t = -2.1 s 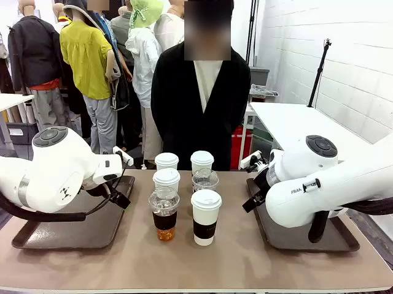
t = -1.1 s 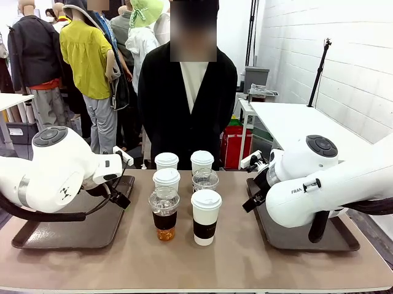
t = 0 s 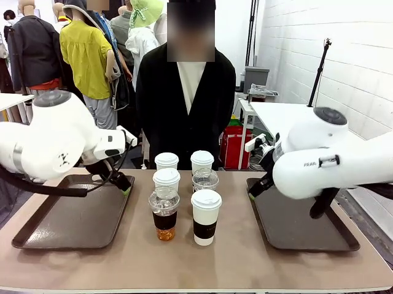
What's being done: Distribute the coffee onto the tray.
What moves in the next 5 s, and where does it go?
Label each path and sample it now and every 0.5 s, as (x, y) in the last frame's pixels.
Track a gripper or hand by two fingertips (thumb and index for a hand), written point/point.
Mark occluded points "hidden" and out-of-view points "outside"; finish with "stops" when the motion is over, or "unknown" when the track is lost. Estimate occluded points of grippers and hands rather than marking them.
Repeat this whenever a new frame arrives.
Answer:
white lidded paper cup with black sleeve: (167, 173) (167, 173) (167, 173) (167, 173) (167, 173) (167, 173) (167, 173) (167, 172) (163, 165) (144, 153) (105, 161)
hand on the left: outside outside outside outside outside outside (163, 155)/(149, 166) (173, 167)/(152, 178) (171, 161)/(149, 171) (154, 149)/(138, 165) (116, 155)/(100, 167)
robot's left gripper: (130, 192)/(111, 179) (131, 179)/(112, 165) (125, 176)/(108, 161) (115, 169)/(106, 154) stops
robot's right gripper: (271, 183)/(253, 195) (276, 168)/(260, 181) (276, 165)/(262, 178) (279, 161)/(269, 172) (274, 160)/(266, 172) (276, 160)/(267, 172) (276, 160)/(268, 172) (276, 160)/(268, 172) (276, 160)/(268, 172) (274, 160)/(268, 171) (272, 158)/(270, 170)

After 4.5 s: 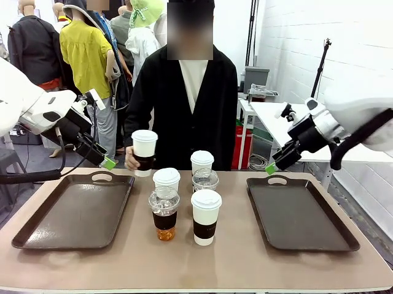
white lidded paper cup with black sleeve: (144, 153) (105, 161) (66, 169) (62, 175) (57, 182) (55, 186) stops
hand on the left: (154, 149)/(138, 165) (116, 155)/(100, 167) (79, 160)/(63, 170) (84, 166)/(67, 171) (89, 171)/(70, 172) (116, 170)/(103, 168) (176, 164)/(171, 167) (172, 167)/(167, 174) (171, 168)/(166, 174) outside outside
robot's right gripper: (274, 160)/(268, 171) (272, 158)/(270, 170) (265, 164)/(266, 177) (260, 164)/(262, 175) (260, 164)/(261, 175) (257, 168)/(258, 180) (244, 175)/(245, 189) (235, 187)/(237, 200) (232, 189)/(235, 203) (232, 189)/(234, 203) (226, 192)/(229, 205)

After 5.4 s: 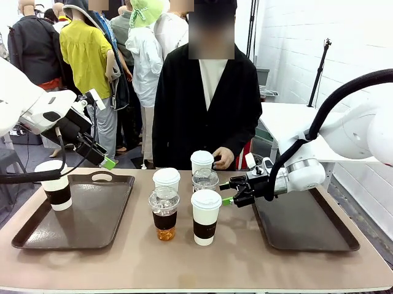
white lidded paper cup with black sleeve: (202, 171) (202, 171) (203, 164) (202, 150) (193, 142) (173, 145) (121, 148) (84, 159) (71, 167) stops
clear iced coffee cup: (204, 192) (204, 192) (204, 192) (204, 192) (204, 192) (204, 192) (203, 191) (210, 183) (234, 171) (262, 170) (267, 176)
hand on the left: outside outside outside outside (194, 139)/(190, 151) (179, 136)/(169, 151) (131, 142)/(111, 152) (94, 150)/(78, 160) (84, 158)/(72, 165) (86, 160)/(77, 165) outside
hand on the right: (212, 156)/(214, 164) (195, 167)/(214, 175) (196, 161)/(209, 168) (196, 147)/(204, 154) (202, 146)/(207, 152) (219, 164)/(222, 168) outside outside outside outside outside
robot's right gripper: (220, 189)/(223, 202) (217, 190)/(219, 203) (213, 189)/(215, 203) (209, 188)/(211, 202) (204, 189)/(207, 203) (201, 191)/(204, 202) (201, 193)/(202, 201) (205, 187)/(206, 194) (230, 168)/(232, 175) (260, 171)/(262, 177) (274, 180)/(274, 188)

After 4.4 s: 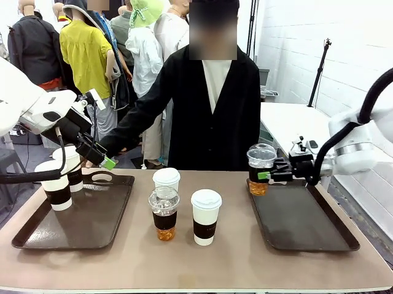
white lidded paper cup with black sleeve: (166, 192) (166, 192) (166, 192) (166, 192) (166, 192) (166, 192) (166, 192) (166, 192) (166, 192) (160, 179) (138, 163)
clear iced coffee cup: (261, 169) (266, 175) (270, 181) (272, 185) stops
hand on the left: (86, 160)/(77, 165) outside outside outside outside outside (172, 162)/(165, 167) (174, 170)/(158, 176) (177, 178)/(152, 186) (170, 168)/(148, 180) (150, 153)/(125, 163)
robot's right gripper: (255, 169)/(257, 176) (272, 179)/(273, 187) (274, 179)/(273, 187) (269, 185)/(268, 193) (269, 184)/(268, 193) (273, 185)/(272, 195) (281, 188)/(279, 199) (286, 191)/(284, 201) (285, 191)/(283, 201) (285, 191)/(283, 201) (286, 195)/(284, 205)

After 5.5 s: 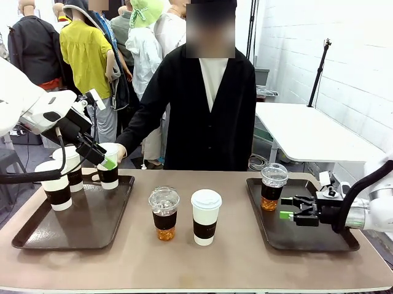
white lidded paper cup with black sleeve: (206, 217) (206, 217) (206, 217) (206, 217) (206, 217) (206, 217) (206, 217) (207, 214) (208, 196) (196, 166) (181, 143)
hand on the left: (119, 159)/(96, 163) (118, 165)/(93, 168) (132, 160)/(115, 152) (157, 164)/(134, 164) (157, 168)/(146, 170) (158, 171)/(153, 174) outside outside (155, 162)/(150, 165) (176, 138)/(169, 144) (188, 119)/(177, 127)
hand on the right: outside outside outside outside outside (228, 164)/(237, 170) (207, 180)/(228, 192) (199, 196)/(218, 215) (201, 181)/(217, 197) (190, 154)/(201, 167) (184, 133)/(189, 143)
robot's right gripper: (281, 202)/(281, 214) (270, 205)/(272, 219) (261, 208)/(265, 223) (257, 208)/(262, 224) stops

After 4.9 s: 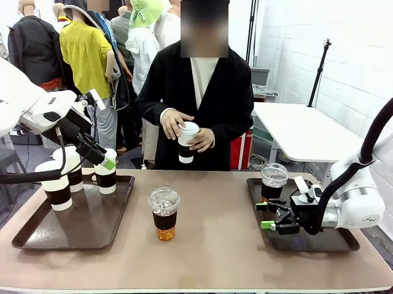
white lidded paper cup with black sleeve: (187, 142) (156, 145) (125, 148) (102, 171) (88, 184) stops
hand on the left: (193, 118)/(184, 127) (166, 124)/(147, 130) (139, 129)/(111, 132) (113, 148)/(87, 157) (109, 161)/(88, 172) (136, 164)/(122, 171) (163, 167)/(157, 170) outside outside outside outside
hand on the right: (182, 132)/(188, 142) (189, 137)/(194, 146) (195, 141)/(200, 150) (198, 143)/(203, 152) (201, 145)/(206, 153) outside outside outside outside outside outside
robot's right gripper: (257, 209)/(262, 225) (252, 208)/(257, 225) (236, 207)/(238, 223) (217, 208)/(217, 223) (203, 207)/(201, 223) (202, 207)/(199, 223) (200, 207)/(198, 223) (188, 207)/(186, 223) (178, 208)/(177, 224) (172, 209)/(170, 225) (164, 209)/(162, 225)

